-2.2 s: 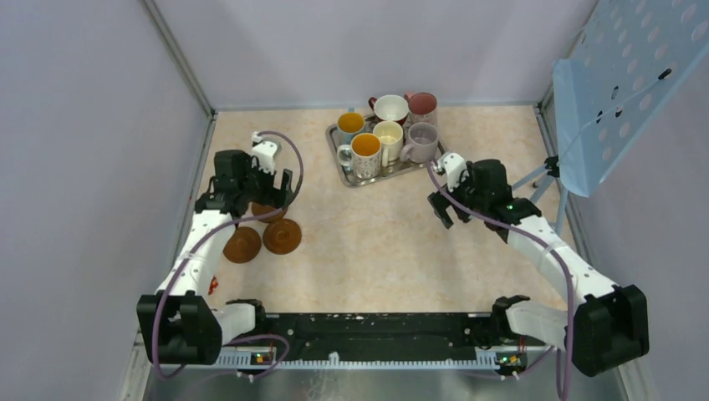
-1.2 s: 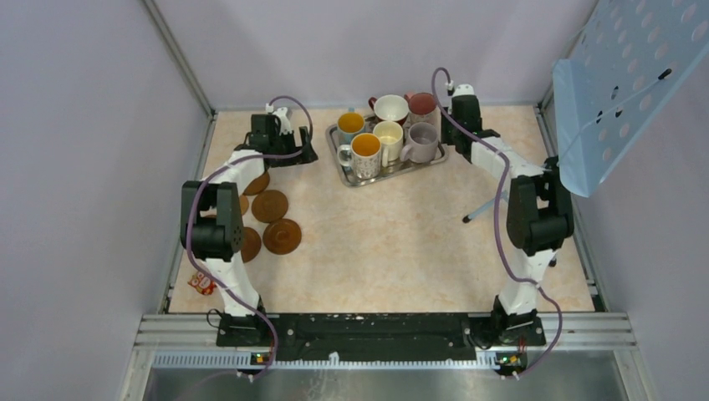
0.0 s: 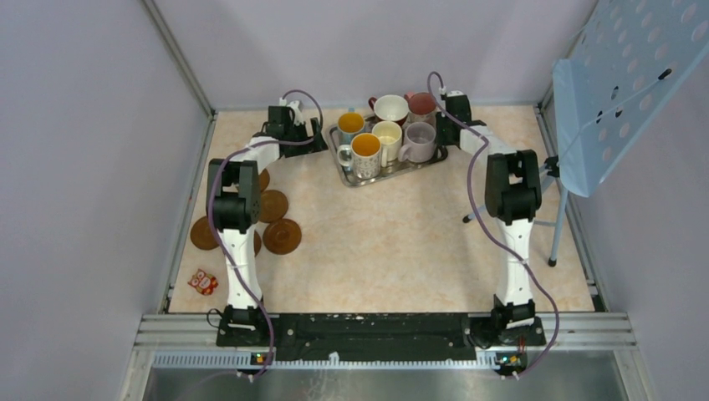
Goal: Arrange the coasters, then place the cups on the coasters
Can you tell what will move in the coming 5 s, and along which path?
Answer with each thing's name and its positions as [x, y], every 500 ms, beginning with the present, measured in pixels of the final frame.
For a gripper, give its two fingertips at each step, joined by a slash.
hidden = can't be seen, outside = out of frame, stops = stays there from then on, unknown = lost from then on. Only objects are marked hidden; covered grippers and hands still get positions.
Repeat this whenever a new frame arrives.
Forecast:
metal tray: [385, 146] [385, 146] [385, 146] [384, 149] [381, 153] [379, 156] [379, 157] [378, 161] [375, 171] [373, 176] [372, 177]
white patterned mug with orange inside: [364, 156] [364, 156] [364, 156] [358, 157] [350, 160] [346, 162] [347, 162] [346, 168] [343, 177] [341, 183] [341, 185]
blue mug with orange inside: [351, 131] [351, 131] [351, 131] [348, 131] [345, 133] [343, 135] [343, 136] [341, 140] [338, 149] [336, 155] [336, 157]
pale yellow mug: [387, 142] [384, 142] [384, 142] [381, 144] [377, 150] [375, 153] [375, 153] [374, 157] [371, 166] [370, 172] [369, 174]
lavender mug: [419, 143] [417, 143] [416, 143] [413, 148] [408, 157] [405, 162] [405, 162] [405, 167] [403, 176] [401, 182] [401, 184]
dark red cup with white inside: [390, 113] [390, 113] [390, 113] [390, 116] [391, 123] [391, 126] [391, 127] [389, 130] [386, 139] [384, 144] [384, 145]
pink mug: [421, 112] [421, 112] [421, 112] [421, 117] [421, 127] [420, 133] [419, 133] [418, 137] [416, 145] [414, 151] [414, 153]
robot's left gripper: [305, 152]/[326, 147] [314, 148]/[329, 145] [326, 148]/[333, 145] [330, 148]/[332, 147] [326, 157]/[326, 157] [323, 166]/[327, 166] [326, 164]/[328, 163] [325, 170]/[325, 170] [322, 180]/[322, 180] [312, 189]/[317, 187] [282, 188]/[299, 182]
robot's right gripper: [437, 141]/[445, 141] [436, 145]/[442, 145] [436, 146]/[441, 146] [435, 151]/[439, 151] [431, 167]/[435, 167] [430, 172]/[433, 172] [430, 172]/[433, 172] [429, 176]/[432, 176] [428, 185]/[431, 185] [426, 193]/[432, 193] [423, 186]/[438, 184]

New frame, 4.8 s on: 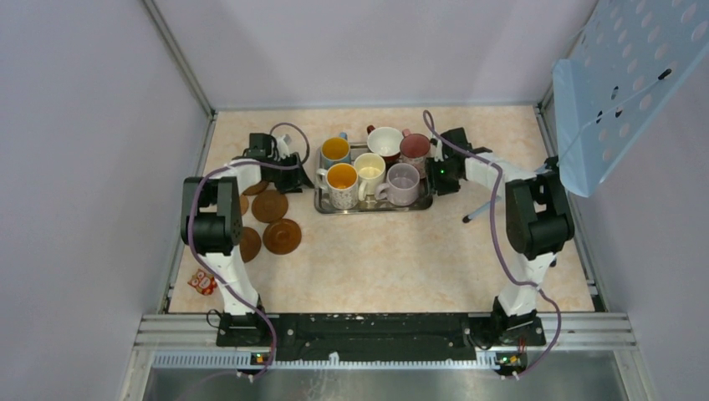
small light wooden coaster: [234, 206] [234, 206] [234, 206] [234, 206] [234, 206] [234, 206] [233, 205] [219, 185] [231, 168] stops
robot's left gripper: [302, 190]/[313, 186] [271, 179]/[294, 173] [256, 169]/[283, 171] [230, 174]/[255, 174] [206, 188]/[223, 186] [215, 202]/[226, 201] [219, 204]/[230, 204] [208, 184]/[220, 184] [222, 155]/[234, 155] [226, 152]/[242, 152] [231, 168]/[241, 168]
robot's right gripper: [425, 195]/[437, 194] [418, 183]/[437, 178] [428, 221]/[445, 204] [437, 219]/[459, 196] [438, 225]/[458, 200] stops

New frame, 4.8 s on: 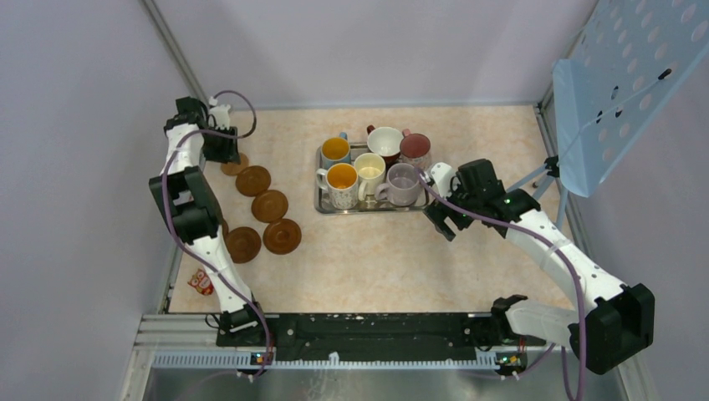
dark wooden coaster: [253, 179] [253, 179] [245, 185] [238, 191] [233, 198] stops
robot's left gripper: [228, 162]/[240, 162] [234, 176]/[243, 176] [233, 188]/[240, 188] [220, 198]/[227, 198] [215, 207]/[224, 208] [219, 209]/[231, 212] [235, 241]/[243, 243] [238, 239]/[247, 240] [243, 237]/[252, 238] [243, 223]/[255, 224] [235, 185]/[246, 185]

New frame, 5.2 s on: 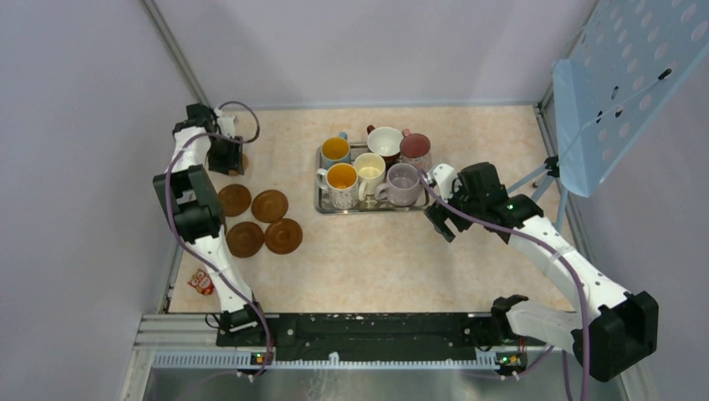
small light wooden coaster: [234, 164] [234, 164] [235, 165] [245, 171] [254, 174] stops
robot's left gripper: [230, 173]/[244, 173] [227, 159]/[247, 158] [240, 166]/[252, 167] [256, 173]/[265, 174] [268, 173]/[277, 174] [255, 180]/[267, 181] [261, 203]/[270, 205] [273, 221]/[284, 225] [281, 236]/[290, 241] [287, 247]/[295, 253] [268, 215]/[281, 220]

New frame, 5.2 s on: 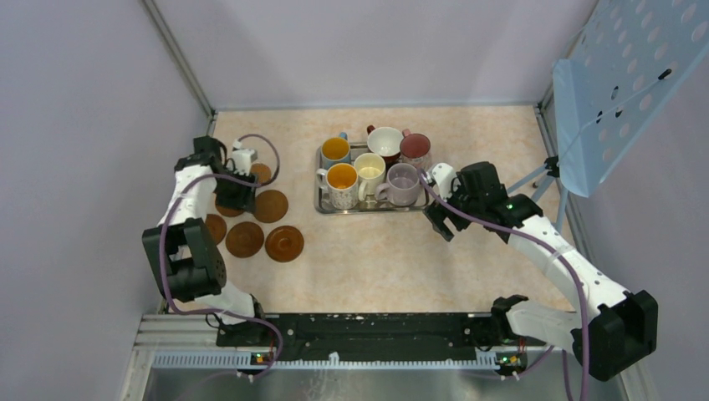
robot's left gripper: [242, 209]/[256, 212] [200, 223]/[211, 222] [197, 230]/[206, 230] [193, 240]/[203, 241] [192, 232]/[203, 233] [195, 233]/[206, 234] [195, 235]/[206, 236] [207, 171]/[231, 179] [294, 159]/[298, 183] [322, 170]/[319, 190] [320, 192]/[320, 203]
robot's right gripper: [435, 227]/[455, 204] [433, 228]/[452, 206] [432, 224]/[451, 202] [432, 223]/[451, 201] [432, 223]/[451, 201] [432, 224]/[451, 202] [432, 224]/[451, 202] [426, 209]/[446, 187] stops

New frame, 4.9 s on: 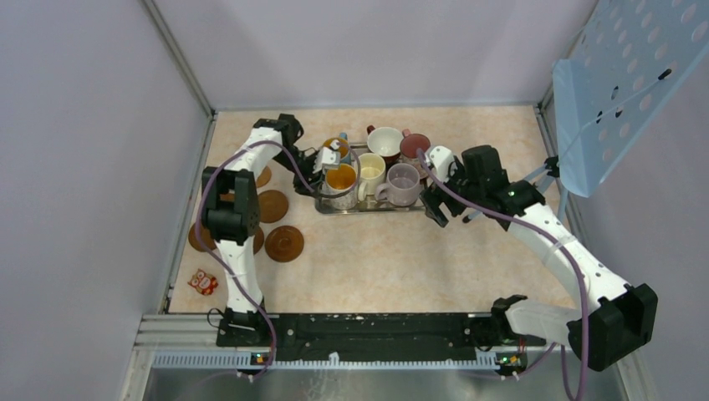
white patterned mug with orange inside: [341, 185] [340, 186] [343, 185] [338, 188] [308, 168] [232, 169] [195, 202] [193, 218] [197, 221] stops
robot's left gripper: [323, 185]/[321, 198] [322, 191]/[325, 202] [328, 194]/[330, 198] [322, 199]/[324, 203] [303, 185]/[306, 188] [227, 191]/[231, 193] [187, 221]/[192, 222] [184, 239]/[189, 240] [189, 241]/[194, 242] stops

